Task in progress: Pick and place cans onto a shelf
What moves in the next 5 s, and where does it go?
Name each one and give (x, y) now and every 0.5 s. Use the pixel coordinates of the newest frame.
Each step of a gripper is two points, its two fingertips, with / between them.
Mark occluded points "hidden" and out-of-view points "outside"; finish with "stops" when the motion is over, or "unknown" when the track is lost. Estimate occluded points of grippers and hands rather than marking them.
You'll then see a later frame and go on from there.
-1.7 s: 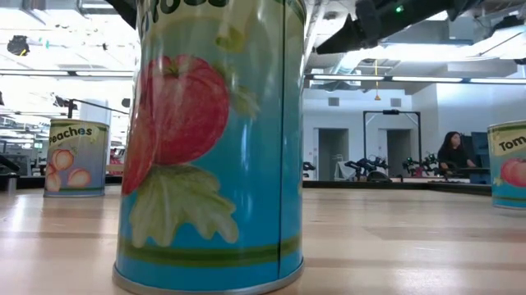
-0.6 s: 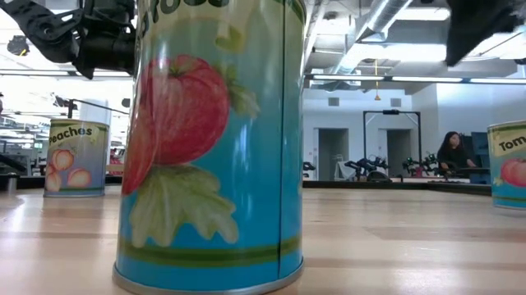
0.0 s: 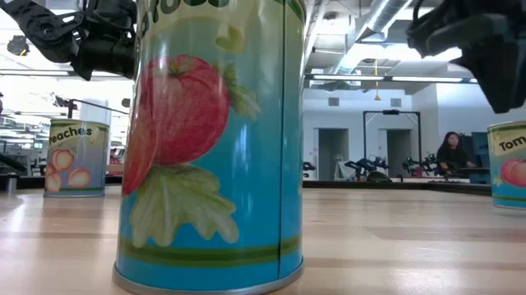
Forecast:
blue tomato can: (519, 165) (476, 147) (432, 129) hidden hidden hidden hidden hidden hidden hidden hidden
robot's right gripper: (501, 115)/(517, 108) (509, 139)/(517, 135) (423, 92)/(423, 92) (311, 3)/(311, 4) (263, 77)/(263, 77) (259, 109)/(259, 109) (256, 111)/(256, 111) (256, 122)/(256, 122) (248, 119)/(250, 119) (252, 80)/(253, 81) (274, 77)/(274, 77)

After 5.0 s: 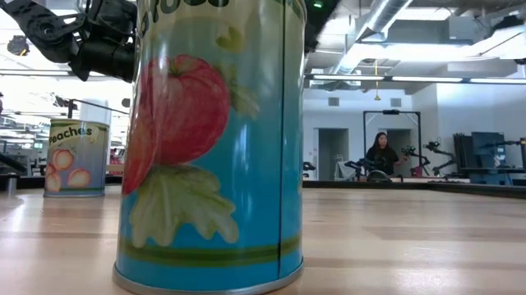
robot's left gripper: (205, 85)/(205, 85) (209, 80)/(209, 80) (152, 57)/(152, 57) outside outside outside outside (114, 41)/(114, 41) (155, 72)/(155, 72) (188, 95)/(188, 95) (191, 112)/(191, 112)
robot's right gripper: (274, 77)/(274, 77) (315, 78)/(315, 78) (334, 85)/(333, 85) (334, 82)/(334, 82) stops

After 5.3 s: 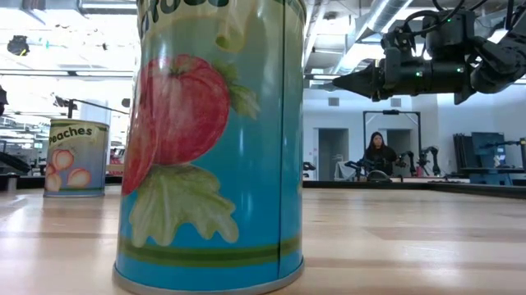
peaches can: (76, 158) (76, 158) (76, 158) (76, 158) (76, 158) (76, 158) (76, 158) (98, 152) (134, 143) hidden hidden
robot's left gripper: (192, 111)/(192, 111) (192, 111)/(192, 111) (192, 111)/(191, 111) (177, 82)/(176, 82) (106, 88)/(106, 88) (82, 110)/(79, 109) (73, 129)/(69, 131) (77, 124)/(77, 124) (120, 104)/(120, 104) (158, 79)/(158, 79) (137, 99)/(137, 99)

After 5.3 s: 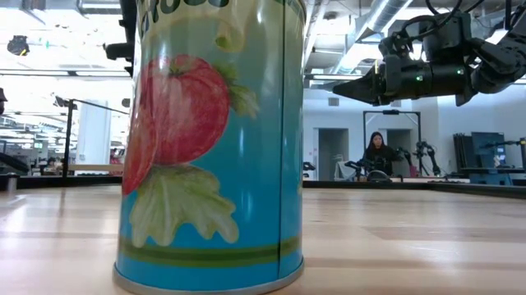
robot's left gripper: (153, 104)/(153, 104) (156, 108)/(156, 108) (159, 108)/(159, 108) (159, 109)/(159, 109) (160, 108)/(160, 108) (160, 117)/(160, 117) (160, 117)/(159, 117) (175, 83)/(174, 83) (197, 55)/(197, 55) (204, 42)/(204, 42) (211, 62)/(211, 62)
robot's right gripper: (334, 88)/(334, 88) (334, 88)/(334, 88) (334, 88)/(334, 88) (334, 88)/(334, 88) (334, 88)/(334, 88) (334, 87)/(334, 87) (334, 87)/(334, 87) (334, 87)/(334, 87) (334, 89)/(334, 89) (362, 100)/(361, 100) outside

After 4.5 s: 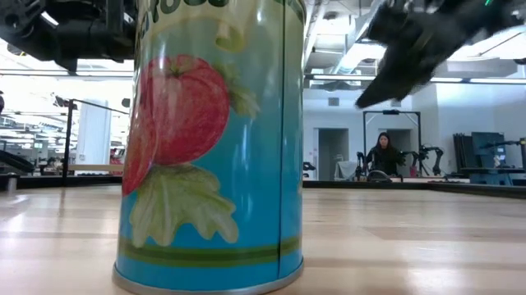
robot's left gripper: (203, 42)/(203, 42) (211, 62)/(211, 62) (210, 70)/(210, 70) (210, 71)/(210, 71) (210, 74)/(210, 74) (209, 80)/(209, 80) (202, 92)/(202, 92) (200, 91)/(200, 91) (200, 91)/(200, 91) (199, 88)/(199, 88) (202, 79)/(202, 79)
robot's right gripper: (356, 103)/(356, 103) (522, 42)/(522, 43) outside outside outside (364, 76)/(365, 77) (249, 106)/(249, 106) (233, 126)/(231, 125) (219, 114)/(211, 110) (275, 77)/(274, 77) (308, 82)/(308, 82)

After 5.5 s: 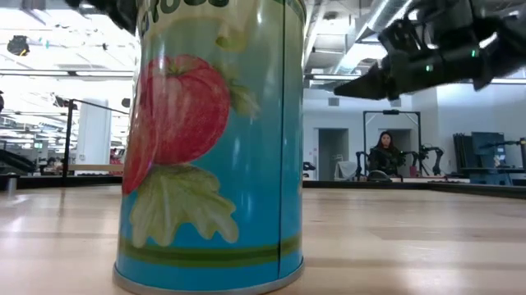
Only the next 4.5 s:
robot's left gripper: (200, 63)/(200, 63) (197, 86)/(197, 86) (160, 123)/(160, 123) (171, 98)/(171, 98) (178, 115)/(179, 112) (176, 130)/(176, 130) (124, 83)/(124, 83) (160, 73)/(158, 72) (160, 109)/(155, 111) (150, 129)/(147, 132)
robot's right gripper: (335, 89)/(335, 90) (341, 93)/(342, 93) (342, 93)/(342, 93) (342, 93)/(342, 93) (342, 94)/(342, 94) stops

